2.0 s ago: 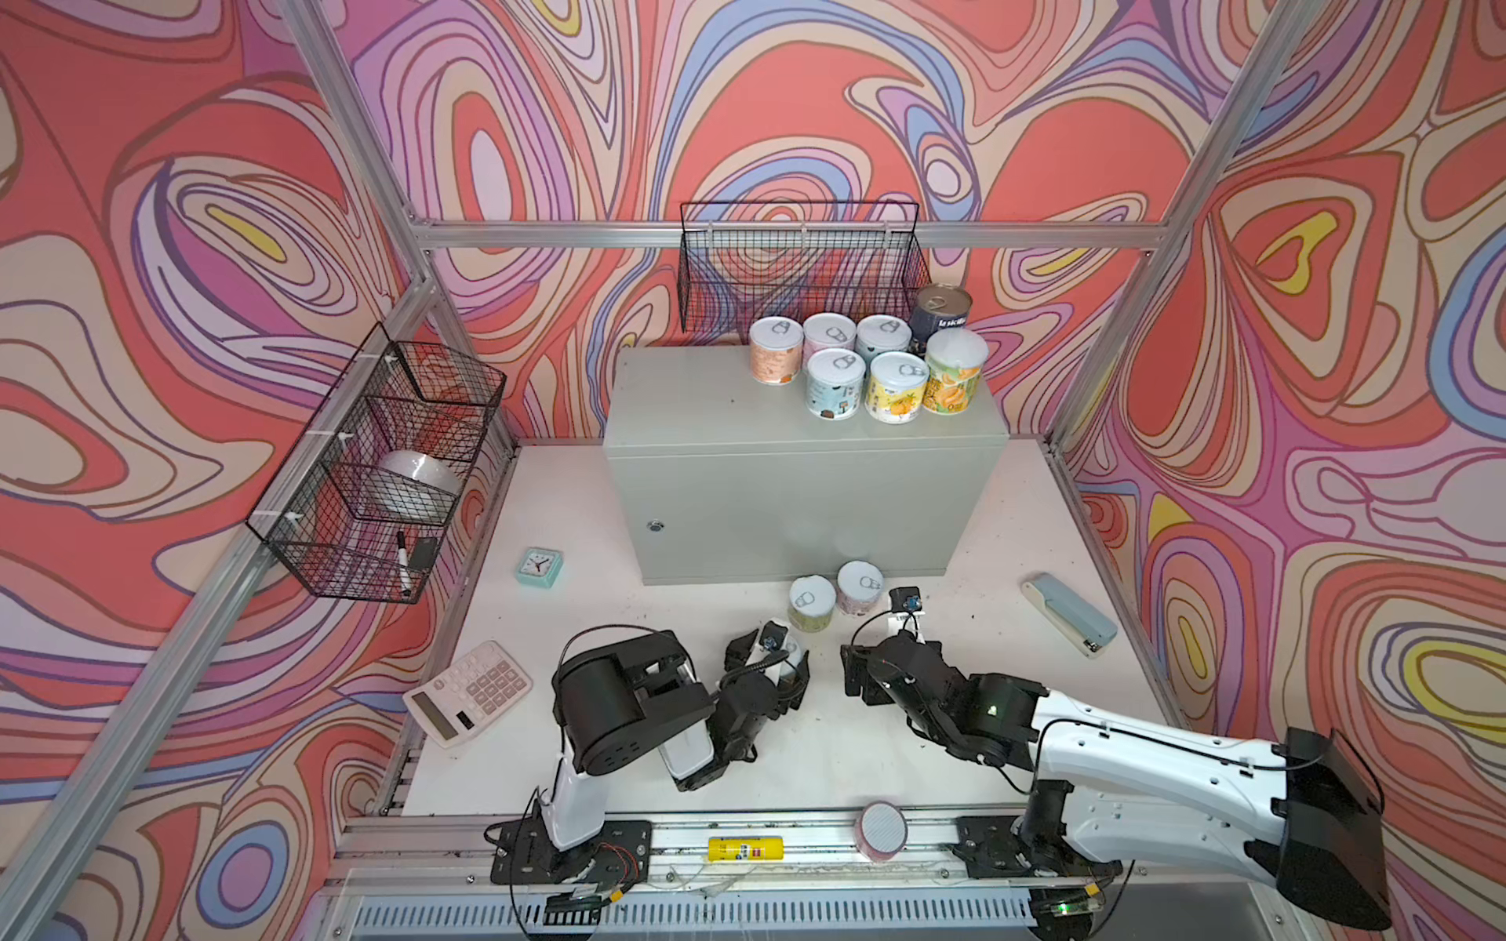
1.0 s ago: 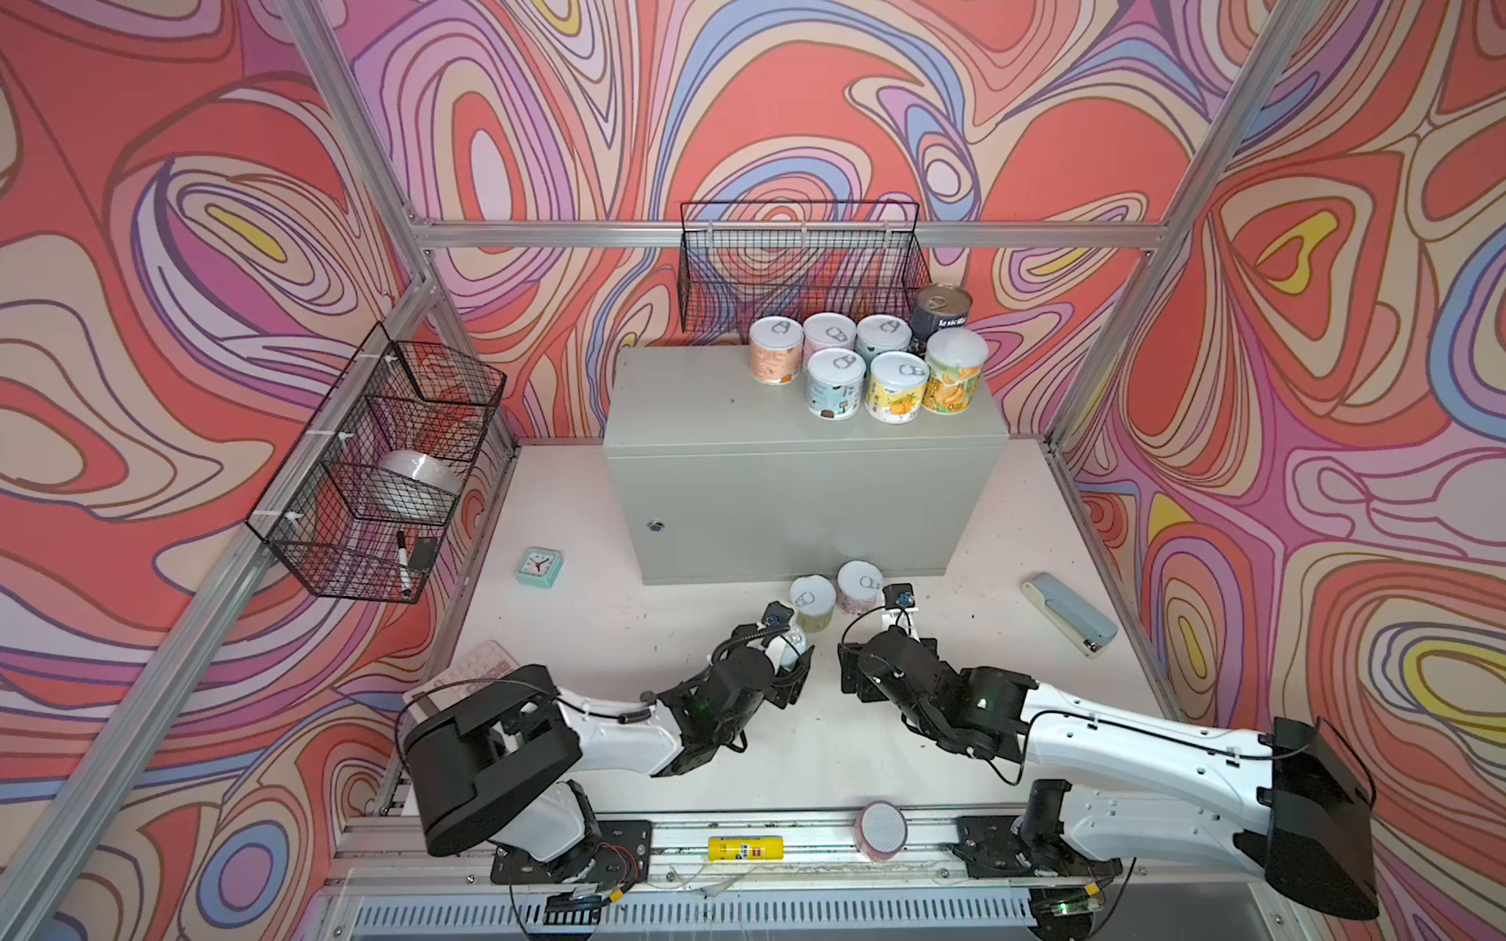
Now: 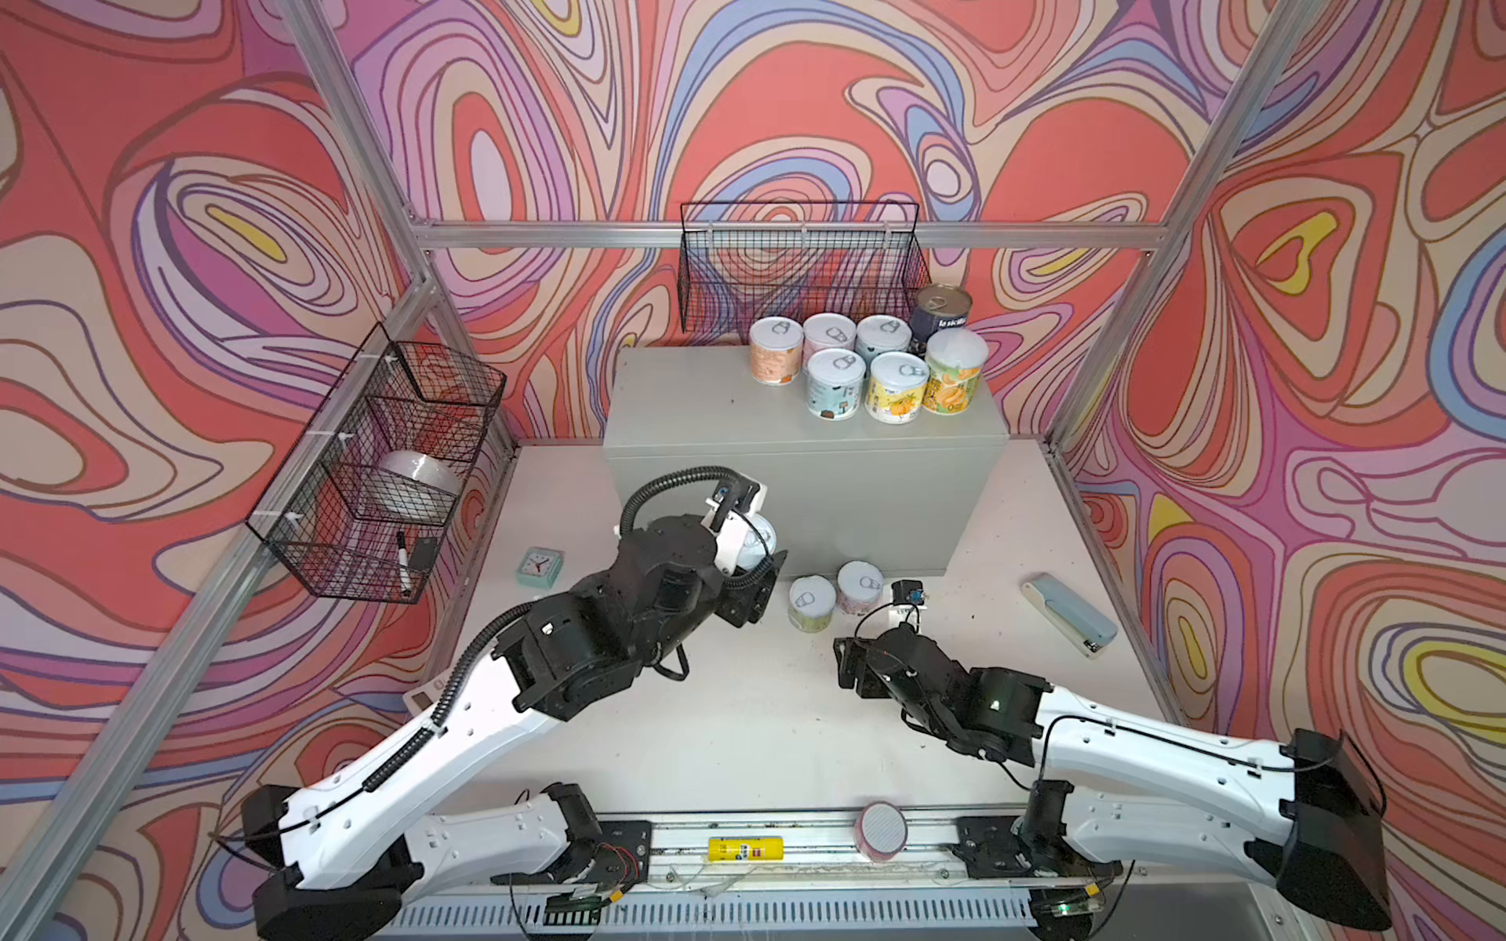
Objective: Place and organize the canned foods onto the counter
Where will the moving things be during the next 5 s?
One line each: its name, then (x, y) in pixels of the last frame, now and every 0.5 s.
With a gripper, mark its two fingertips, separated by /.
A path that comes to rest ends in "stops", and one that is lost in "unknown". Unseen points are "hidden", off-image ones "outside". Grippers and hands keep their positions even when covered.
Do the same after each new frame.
yellow-label can: (748, 558) (755, 474) (762, 413) (761, 392) (758, 391) (760, 391) (760, 393) (760, 393) (760, 393) (767, 391) (776, 388)
robot's left gripper: (732, 523)/(783, 553) (742, 454)/(796, 482) (733, 368)/(788, 390) (739, 385)/(788, 402) (743, 383)/(790, 396) (747, 378)/(794, 390) (738, 365)/(801, 382) (684, 364)/(746, 380) (681, 387)/(731, 399) (694, 394)/(741, 404) (706, 400)/(751, 408)
robot's right gripper: (835, 643)/(888, 644) (835, 645)/(888, 643) (836, 639)/(889, 640) (842, 620)/(895, 625) (843, 614)/(895, 620) stops

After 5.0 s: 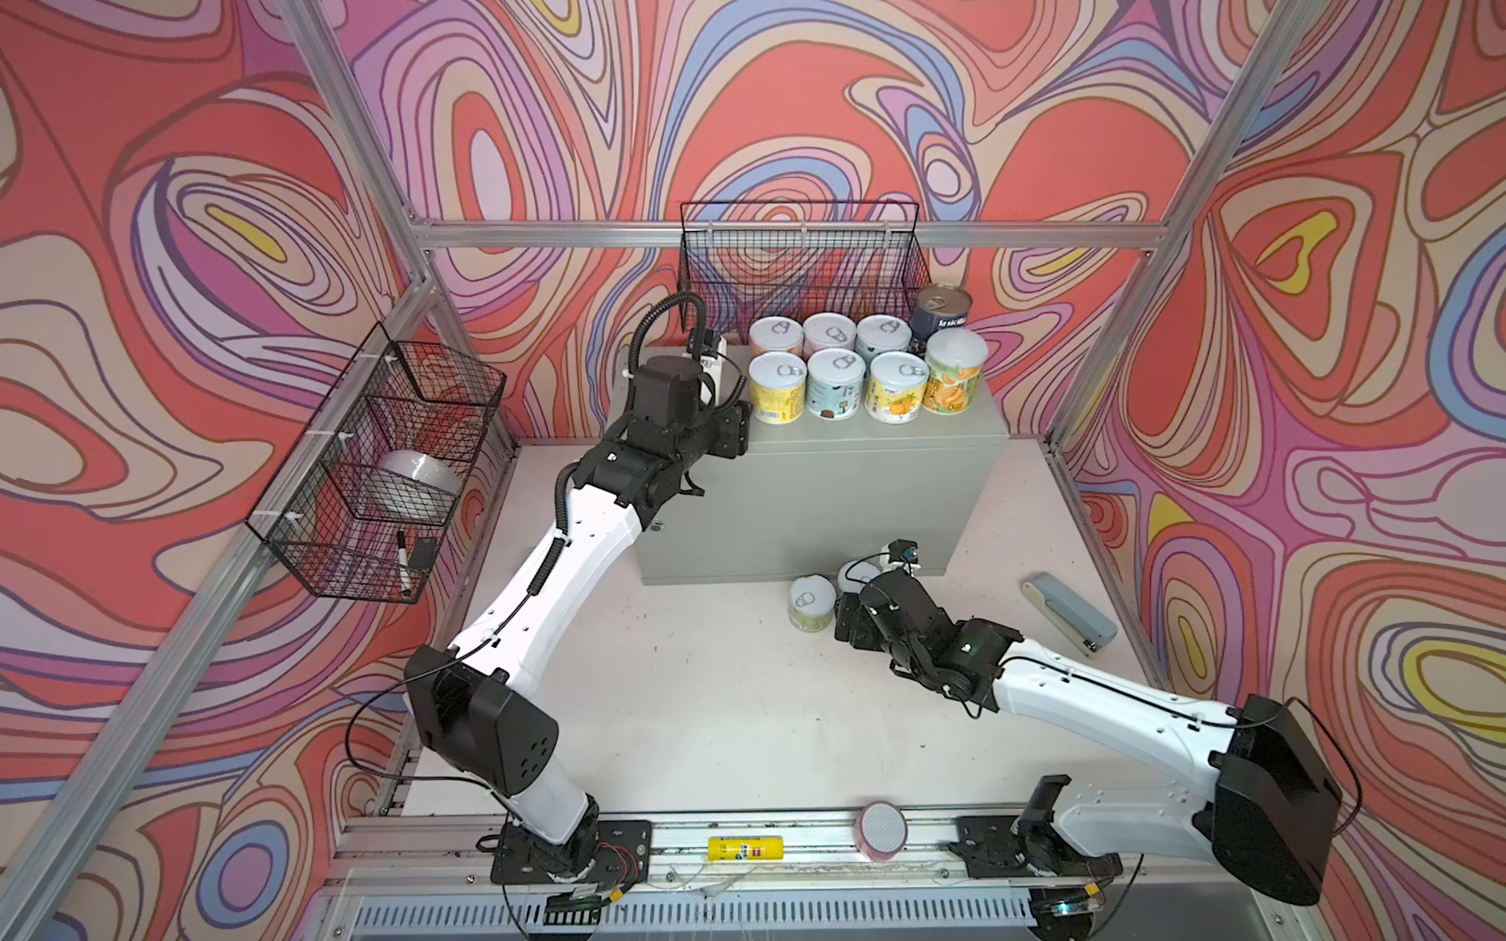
robot's left gripper: (706, 400)/(751, 408) (687, 395)/(752, 407) (641, 441)/(714, 455) (679, 547)/(742, 565) (702, 608)/(760, 630) (723, 623)/(779, 642) (763, 615)/(817, 640) (792, 593)/(844, 618) (798, 578)/(848, 597) (790, 574)/(841, 589) (770, 601)/(822, 616)
robot's right gripper: (837, 604)/(888, 610) (841, 600)/(893, 607) (863, 593)/(915, 599) (876, 621)/(927, 628) (867, 637)/(916, 643) (876, 642)/(924, 650) (882, 646)/(930, 655) stops

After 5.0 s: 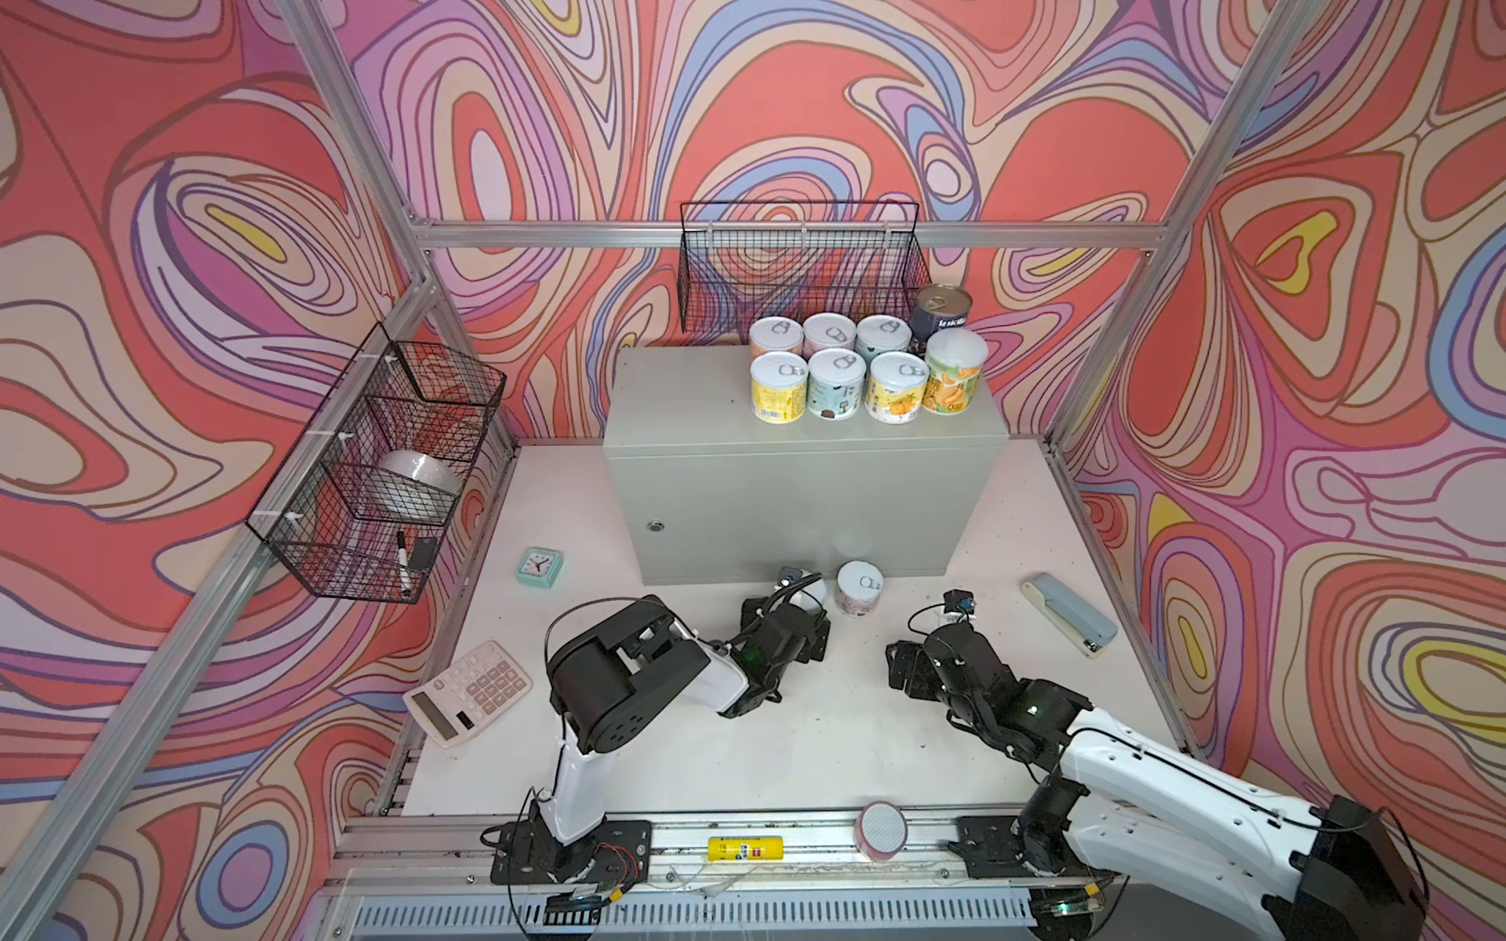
green-label can: (805, 602) (806, 602) (800, 605) (784, 610) (755, 592) (707, 536) (673, 481) (697, 427) (711, 395) stops
robot's left gripper: (770, 601)/(822, 616) (776, 592)/(828, 604) (774, 589)/(821, 597) (761, 609)/(798, 618) (741, 591)/(785, 605) (695, 542)/(746, 559) (640, 469)/(695, 478) (674, 421)/(723, 427) (689, 403)/(736, 410) (683, 398)/(742, 407) (674, 385)/(741, 397)
robot's right gripper: (888, 650)/(937, 657) (890, 649)/(940, 656) (891, 649)/(941, 655) (889, 649)/(938, 655) (883, 646)/(931, 654) (876, 637)/(923, 644) (866, 546)/(911, 548) (854, 510)/(901, 512) stops

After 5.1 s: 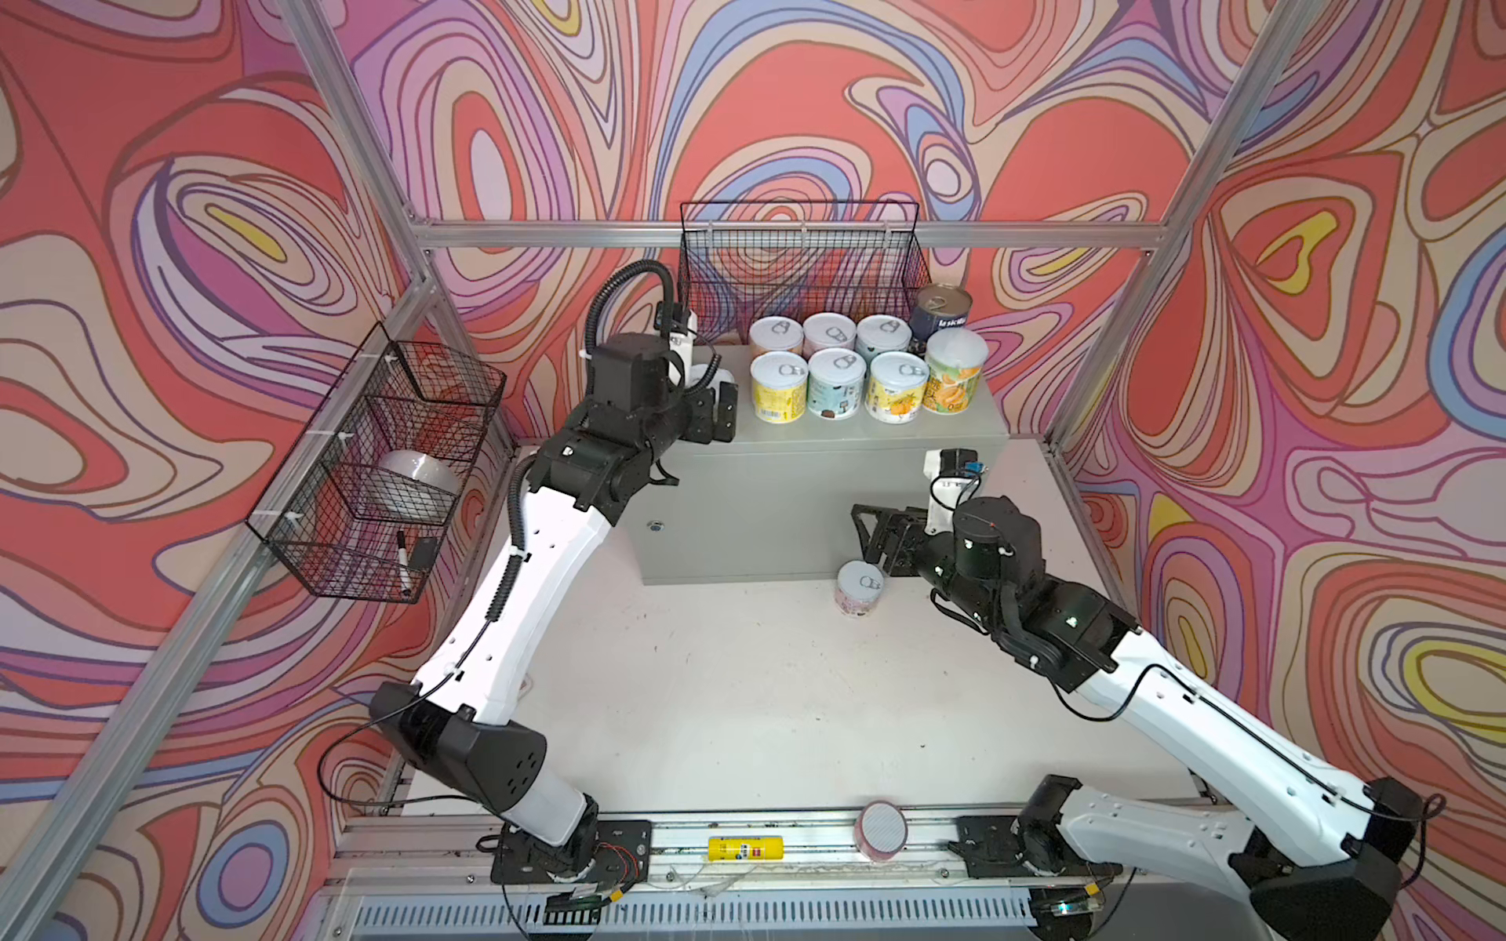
green-label can: (706, 398) (704, 399) (707, 399) (714, 391) (718, 374) (720, 364) stops
robot's left gripper: (665, 378)/(735, 390) (640, 403)/(697, 414) (677, 415)/(717, 422) (692, 417)/(724, 421) (693, 396)/(726, 399) (703, 383)/(735, 386) (700, 375)/(733, 378) (670, 368)/(735, 371) (653, 359)/(723, 363) (621, 385)/(705, 399) (622, 449)/(701, 468)
robot's right gripper: (854, 509)/(902, 512) (841, 513)/(888, 514) (839, 511)/(886, 513) (841, 511)/(890, 511) (845, 512)/(895, 512) (846, 511)/(897, 511) (844, 509)/(896, 509) (844, 517)/(896, 517) (849, 536)/(901, 536) (853, 556)/(905, 555) (867, 595)/(923, 597)

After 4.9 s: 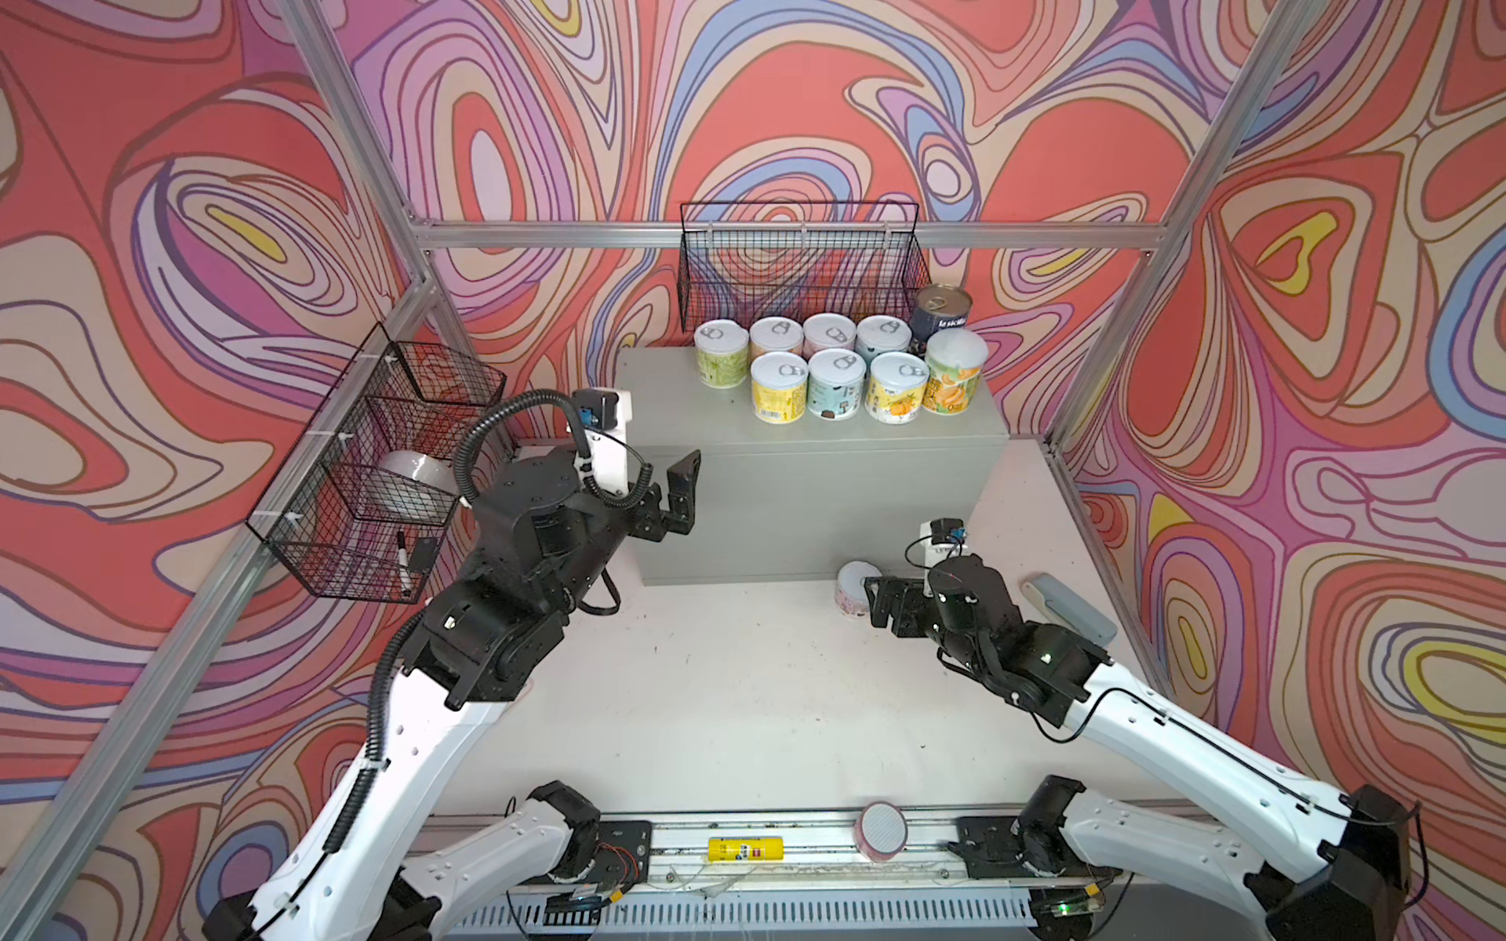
pink-label can: (859, 588) (859, 588) hidden hidden hidden hidden hidden hidden (805, 619) stops
robot's left gripper: (618, 439)/(698, 455) (679, 548)/(743, 577) (687, 612)/(743, 630) (695, 617)/(750, 632) (691, 628)/(746, 643) (688, 637)/(743, 651) (688, 640)/(742, 654) (739, 640)/(791, 666) (786, 603)/(837, 625) (779, 601)/(831, 621) (783, 600)/(819, 613)
robot's right gripper: (866, 581)/(922, 583) (859, 615)/(914, 618) (835, 609)/(888, 610) (825, 594)/(874, 594) (815, 592)/(857, 591) (776, 626)/(821, 618) (777, 607)/(828, 601) (822, 585)/(876, 584) (862, 579)/(917, 583) stops

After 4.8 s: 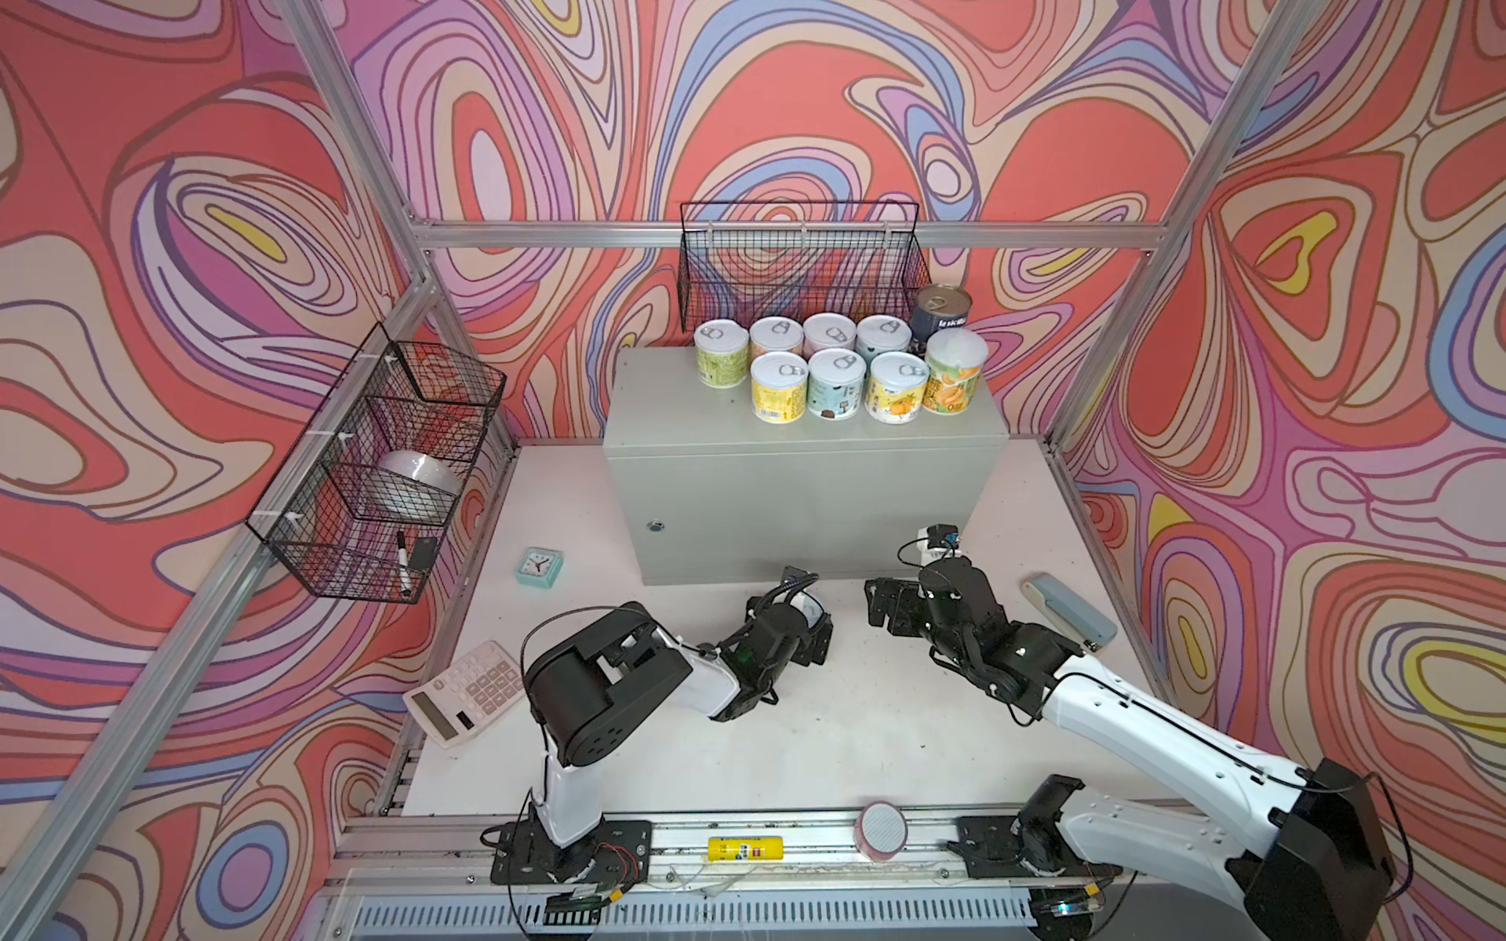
pink-label can: (805, 619) (795, 612) (747, 549) (704, 467) (701, 429) (702, 399) stops
robot's left gripper: (779, 599)/(828, 618) (776, 605)/(814, 621) (739, 537)/(789, 553) (678, 459)/(733, 468) (678, 409)/(733, 416) (683, 396)/(735, 401) (697, 386)/(747, 391) (695, 383)/(745, 387) (687, 364)/(750, 370) (665, 366)/(727, 372) (648, 405)/(692, 410)

